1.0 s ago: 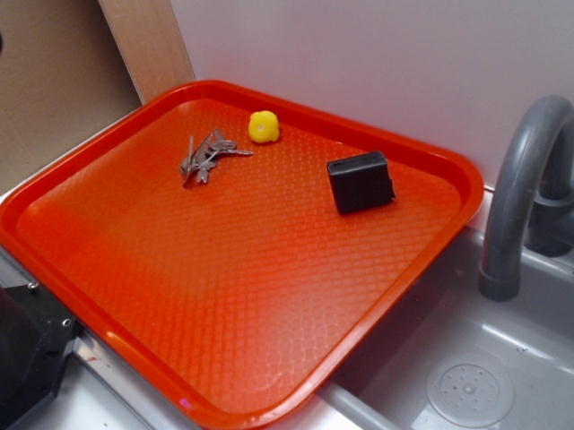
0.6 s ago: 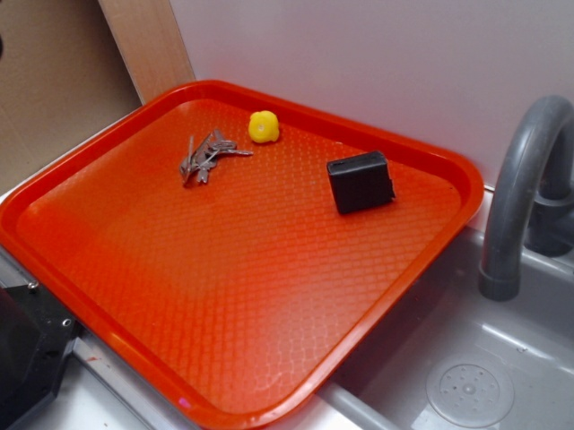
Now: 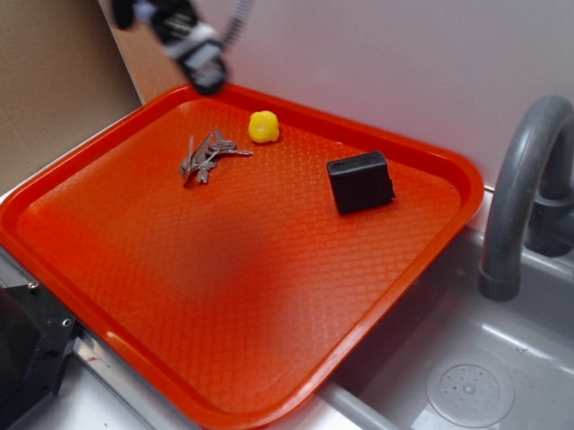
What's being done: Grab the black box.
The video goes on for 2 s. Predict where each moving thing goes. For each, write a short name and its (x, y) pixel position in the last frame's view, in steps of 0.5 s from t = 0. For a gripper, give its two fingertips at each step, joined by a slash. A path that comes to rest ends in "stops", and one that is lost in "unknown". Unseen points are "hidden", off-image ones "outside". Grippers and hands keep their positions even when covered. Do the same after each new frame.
black box: (361, 183) (361, 183) (361, 183) (338, 170) (188, 36)
robot's right gripper: (186, 53)/(211, 80) (298, 134)/(327, 166) (350, 159)/(379, 198) (353, 189)/(374, 213) (192, 40)/(217, 52)

